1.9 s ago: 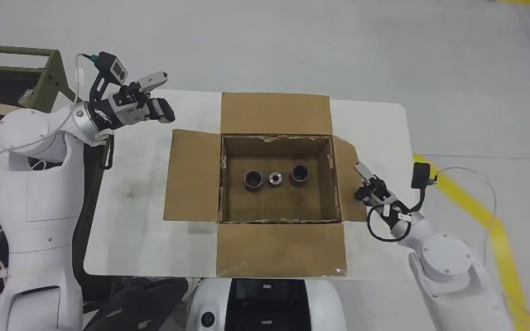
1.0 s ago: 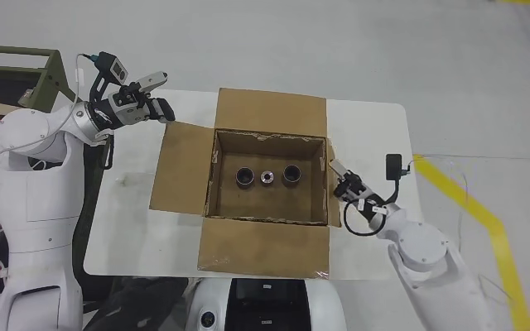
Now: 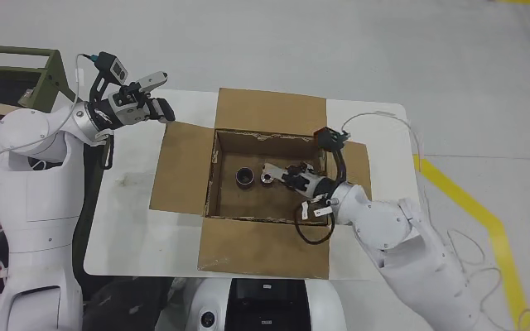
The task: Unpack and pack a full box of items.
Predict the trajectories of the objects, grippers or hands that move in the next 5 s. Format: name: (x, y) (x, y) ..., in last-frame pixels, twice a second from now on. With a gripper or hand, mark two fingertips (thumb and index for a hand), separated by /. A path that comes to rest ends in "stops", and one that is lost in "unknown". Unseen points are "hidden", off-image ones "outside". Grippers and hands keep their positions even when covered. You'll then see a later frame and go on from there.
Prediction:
large hollow metal cylinder: (291, 175) (291, 175) (291, 175) (291, 175) (291, 175) (291, 175) (291, 175) (291, 175) (291, 171) (289, 165) (290, 158)
robot's right gripper: (263, 167)/(296, 171) (253, 177)/(289, 174) (260, 176)/(302, 166) (259, 185)/(301, 165) (266, 180)/(306, 163) (273, 178)/(306, 167) (274, 177)/(306, 168) (278, 176)/(301, 170) (278, 172)/(297, 166) (277, 166)/(298, 160) (274, 158)/(297, 151)

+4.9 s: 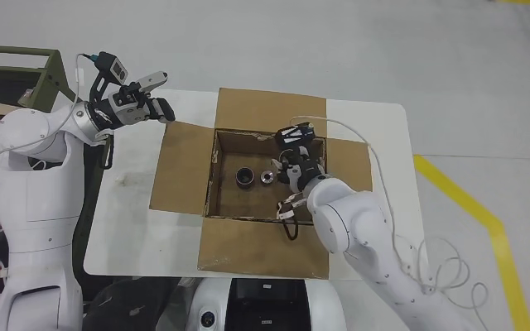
large hollow metal cylinder: (287, 160) (302, 151) (333, 142) (364, 138) (384, 144) (395, 151) (399, 159) (397, 165) (394, 168) stops
robot's right gripper: (273, 161)/(295, 154) (284, 151)/(308, 145) (324, 135)/(348, 135) (354, 133)/(376, 137) (377, 135)/(398, 141) (388, 143)/(408, 150) (393, 150)/(412, 159) (391, 158)/(409, 167) (387, 160)/(404, 169) stops

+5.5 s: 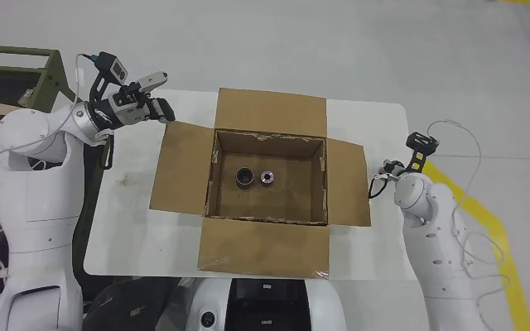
robot's right gripper: (382, 160)/(405, 171) (386, 149)/(422, 167) (392, 133)/(435, 153) (360, 124)/(407, 132) (304, 138)/(351, 129) (254, 172)/(296, 147) (243, 204)/(277, 165) (248, 202)/(274, 167) (255, 194)/(281, 163) (254, 195)/(279, 167) (255, 192)/(275, 170)

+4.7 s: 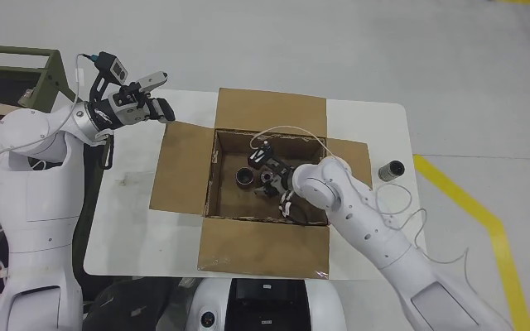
small silver metal cylinder: (267, 178) (267, 178) (272, 168) (278, 162) (288, 157) (313, 152) (356, 153) (386, 158) (403, 170) (402, 188) (391, 194)
robot's right gripper: (254, 194)/(278, 168) (258, 187)/(270, 173) (265, 173)/(272, 166) (268, 170)/(276, 162) (276, 161)/(285, 153) (296, 153)/(307, 147) (346, 150)/(358, 150) (375, 155)/(386, 157) (394, 166)/(405, 169) (397, 184)/(406, 188) (383, 193)/(392, 197)

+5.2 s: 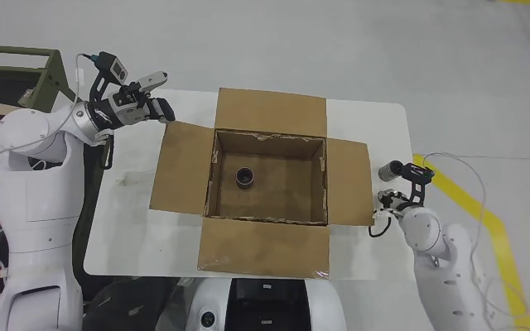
robot's right gripper: (380, 193)/(390, 196) (384, 190)/(394, 194) (384, 187)/(393, 192) (377, 184)/(402, 195) (388, 175)/(418, 190) (388, 155)/(430, 171) (334, 132)/(382, 133) (265, 151)/(310, 131) (235, 186)/(270, 155) (231, 198)/(262, 164) (230, 198)/(258, 164)

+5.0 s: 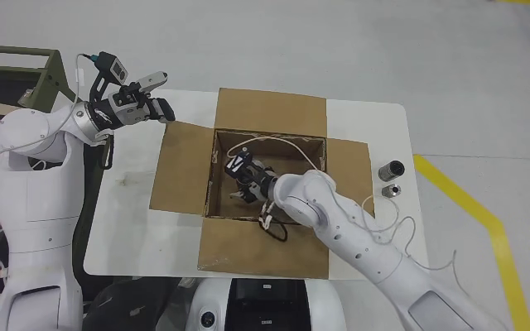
large hollow metal cylinder: (245, 177) (245, 177) (244, 174) (247, 166) (267, 158) (297, 150) (348, 152) (384, 167) (414, 188) (424, 192) (427, 191)
robot's right gripper: (230, 198)/(258, 164) (230, 195)/(256, 166) (237, 182)/(249, 170) (238, 174)/(251, 161) (248, 165)/(264, 153) (277, 156)/(295, 147) (337, 151)/(356, 147) (372, 168)/(392, 165) (403, 190)/(423, 189) (412, 192)/(432, 192) (412, 191)/(432, 191)

